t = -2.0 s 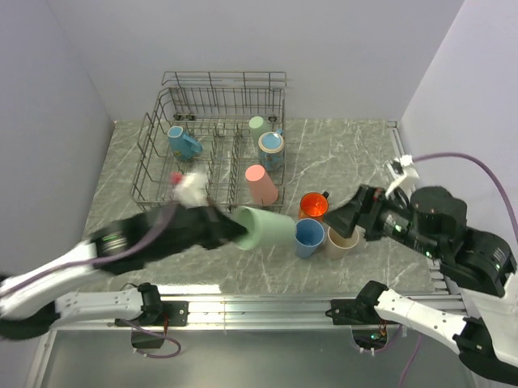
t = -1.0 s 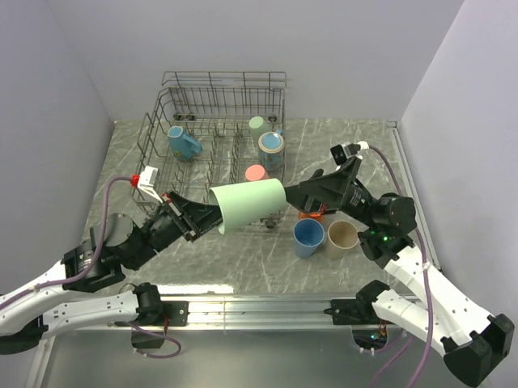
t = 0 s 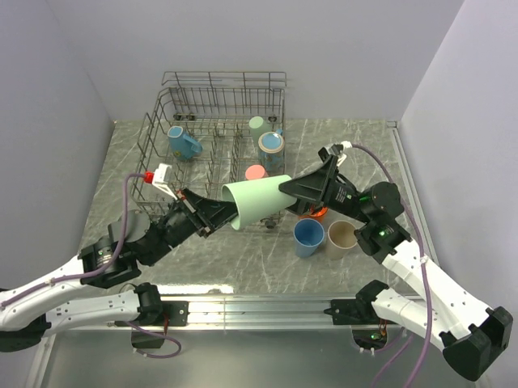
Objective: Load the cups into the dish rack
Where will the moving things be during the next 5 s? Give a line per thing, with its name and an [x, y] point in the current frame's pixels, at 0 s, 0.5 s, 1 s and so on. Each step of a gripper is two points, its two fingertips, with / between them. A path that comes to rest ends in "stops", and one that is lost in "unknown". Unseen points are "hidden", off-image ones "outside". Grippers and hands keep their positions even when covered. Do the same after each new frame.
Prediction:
tall green cup: [259, 200] [269, 193] [260, 168] [242, 154] [227, 183] [231, 185] [231, 187] [233, 191] stops
robot's left gripper: [244, 204]/[244, 204] [254, 199]/[254, 199] [204, 209]/[225, 194] [172, 231]/[197, 216] [185, 223]/[215, 215] [185, 223]/[214, 217] [191, 222]/[220, 218] [192, 223]/[219, 218] [194, 225]/[220, 219] [201, 227]/[226, 220] [267, 238]/[293, 238]
robot's right gripper: [279, 185]/[270, 195] [280, 177]/[271, 186] [269, 142]/[270, 149] [227, 130]/[248, 133] [217, 174]/[239, 169] [218, 174]/[239, 169] [219, 171]/[241, 166] [222, 175]/[243, 171] [226, 188]/[251, 183] [235, 155]/[266, 150] [314, 197]/[345, 198]

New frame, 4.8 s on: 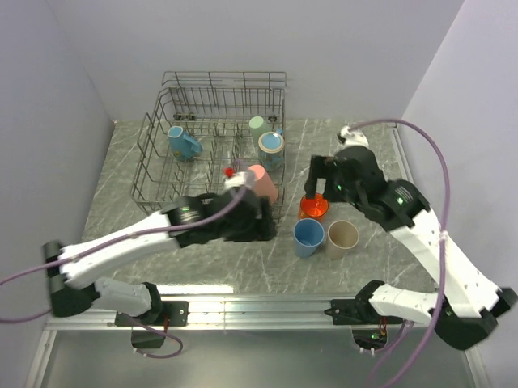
tall blue cup: [308, 238] [308, 238] [309, 246] [261, 198] [251, 192] [252, 188] [251, 178] [242, 163] [235, 113] [237, 130] [236, 150]
robot's left gripper: [248, 233]/[274, 232] [287, 236]/[311, 238] [295, 243]/[295, 243] [246, 202]/[246, 202] [227, 200]/[227, 200] [229, 193]/[229, 193] [229, 185]/[229, 185] [223, 185]/[234, 179] [176, 202]/[198, 193] [171, 218]/[192, 208] [169, 221]/[190, 212]
robot's right gripper: [306, 185]/[337, 186] [328, 212]/[357, 215] [329, 216]/[358, 220] [308, 189]/[334, 192] [268, 174]/[276, 187] [268, 165]/[272, 178] [263, 162]/[263, 175] [255, 151]/[257, 164] [241, 91]/[257, 101] [223, 134]/[244, 135] [229, 144]/[249, 143]

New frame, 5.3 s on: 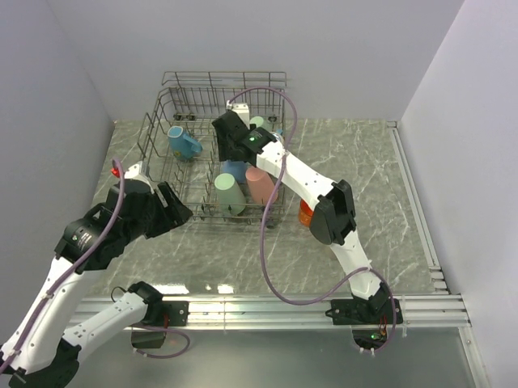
tall green cup: [230, 195] [230, 195] hidden hidden [230, 195] [230, 195] [230, 195] [228, 195] [220, 197] stops
tall blue cup: [235, 164] [229, 166] [229, 166] [229, 166] [229, 166] [229, 166] [229, 166] [228, 166] [225, 168] stops
orange mug: [313, 209] [313, 209] [313, 209] [313, 209] [313, 209] [313, 209] [313, 210] [318, 215] [322, 206] [314, 185] [287, 182]
robot's left gripper: [170, 221]/[191, 212] [172, 220]/[192, 211] [197, 207]/[213, 200] [274, 212]/[292, 210] [305, 212]/[321, 210] [300, 220]/[315, 218] [302, 218]/[316, 215] [306, 217]/[306, 217] [302, 217]/[302, 217] [303, 160]/[303, 160] [276, 189]/[276, 189]
robot's right gripper: [227, 155]/[247, 153] [221, 157]/[247, 153] [265, 120]/[297, 121] [329, 165]/[361, 172] [357, 185]/[388, 195] [362, 193]/[395, 200] [360, 199]/[393, 203] [362, 200]/[396, 202] [363, 180]/[397, 183] [342, 163]/[375, 166] [305, 167]/[327, 157]

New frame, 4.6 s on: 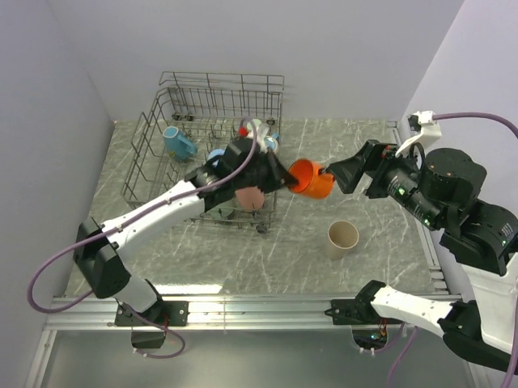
orange mug: [312, 179] [279, 183] [268, 189] [272, 184] [272, 181] [263, 181] [251, 167] [230, 137] [233, 131] [238, 136] [238, 142]
robot's left gripper: [296, 180]/[297, 180] [269, 185]/[269, 185] [258, 193]/[258, 193] [263, 191]/[263, 190] [267, 186]/[267, 186] [260, 186]/[262, 180] [224, 197]/[232, 187] [195, 215]/[206, 208] [188, 210]/[201, 206] [181, 200]/[193, 196] [174, 199]/[186, 193]
robot's right gripper: [332, 164]/[362, 164] [291, 171]/[311, 160] [267, 167]/[282, 155] [273, 165]/[286, 149] [265, 162]/[269, 157] [258, 158]/[260, 156] [244, 139]/[247, 138] [228, 111]/[231, 112] [238, 111]/[240, 113] [245, 122]/[247, 124] [237, 121]/[247, 133]

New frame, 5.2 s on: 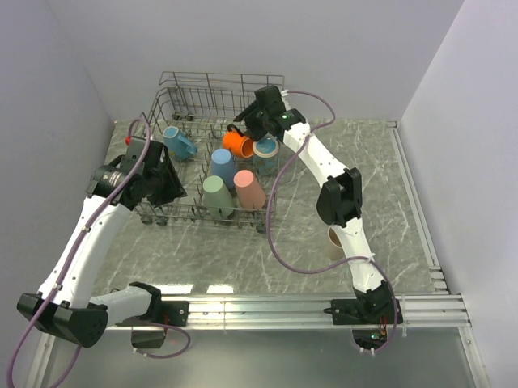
robot's left gripper: [173, 198]/[185, 193] [174, 198]/[186, 193] [172, 198]/[184, 193] [172, 201]/[183, 196] [172, 201]/[183, 196] [171, 202]/[182, 197] [172, 202]/[183, 198] [171, 202]/[183, 198] [173, 198]/[183, 194] [194, 196]/[204, 193] [212, 196]/[222, 195]
robot's right gripper: [235, 121]/[244, 134] [218, 113]/[226, 125] [237, 106]/[245, 114] [238, 123]/[248, 130] [236, 140]/[247, 147] [231, 144]/[244, 150] [230, 132]/[243, 138] [219, 113]/[231, 120] [246, 98]/[261, 106] [336, 175]/[350, 184] [335, 222]/[347, 232]

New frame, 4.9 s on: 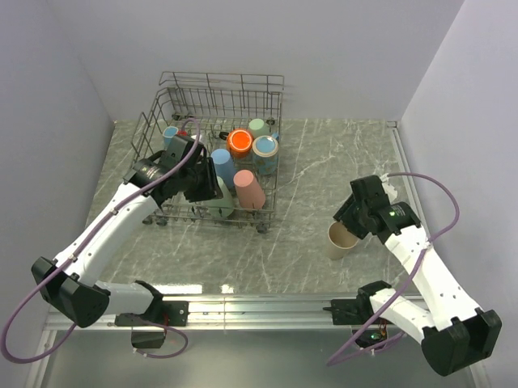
tall beige cup: [342, 239] [344, 238] [333, 196] [279, 139] [259, 130] [261, 131] [258, 140] [258, 145] [256, 146] [200, 138] [153, 163]
robot's left gripper: [212, 197]/[222, 195] [210, 197]/[220, 195] [210, 196]/[222, 193] [222, 164]/[234, 156] [235, 158]/[245, 146] [242, 141]/[249, 129] [241, 137]/[247, 125] [240, 139]/[245, 127] [238, 140]/[243, 130] [178, 133]/[192, 122] [132, 156]/[150, 146]
robot's right gripper: [337, 218]/[349, 228] [327, 224]/[338, 232] [331, 206]/[331, 206] [284, 128]/[284, 128] [271, 118]/[271, 118] [271, 121]/[271, 121] [270, 128]/[270, 128] [271, 135]/[271, 135] [271, 130]/[268, 140] [293, 136]/[298, 154] [292, 148]/[298, 165]

